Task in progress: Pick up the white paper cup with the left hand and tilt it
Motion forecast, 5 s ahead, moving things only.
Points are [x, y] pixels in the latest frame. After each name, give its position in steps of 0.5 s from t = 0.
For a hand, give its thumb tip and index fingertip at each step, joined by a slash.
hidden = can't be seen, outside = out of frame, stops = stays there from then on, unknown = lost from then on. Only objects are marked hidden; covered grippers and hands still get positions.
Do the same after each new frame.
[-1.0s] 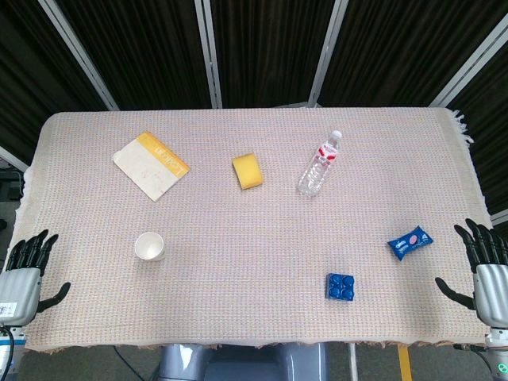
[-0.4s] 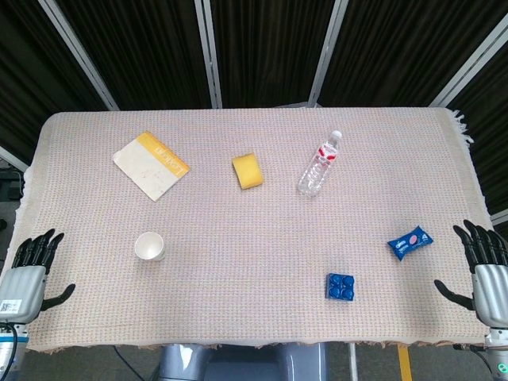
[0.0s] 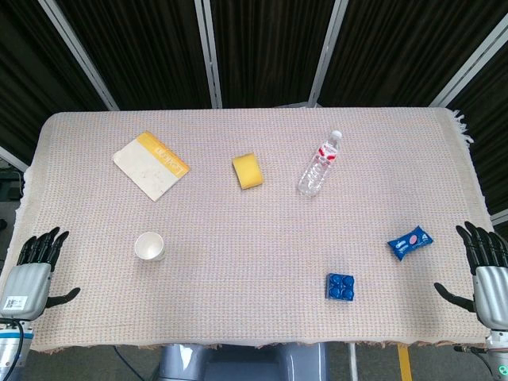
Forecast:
white paper cup: [150, 247] [150, 247] [150, 247] [152, 245] [149, 247] [155, 246] [174, 242] [177, 243] [172, 240] stops
left robot hand: [79, 289]/[68, 232] [109, 271]/[110, 216] [143, 269]/[149, 233] [151, 267]/[156, 230] [150, 263]/[156, 226] [159, 261]/[164, 230] [175, 252]/[177, 229] [180, 254]/[183, 229] [177, 252]/[183, 218] [177, 254]/[188, 224] [178, 256]/[193, 227]

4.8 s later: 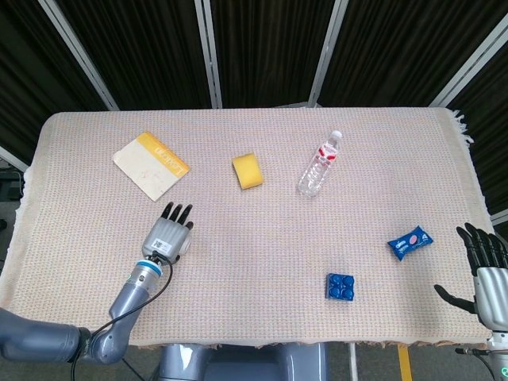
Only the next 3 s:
white paper cup: [174, 240] hidden hidden [196, 237] [194, 243] [191, 246] [187, 244]
left robot hand: [179, 256]/[191, 225] [178, 256]/[194, 230] [194, 251]/[202, 226] [206, 248]/[206, 224] [202, 252]/[199, 229] [187, 255]/[184, 221] [172, 253]/[167, 203]

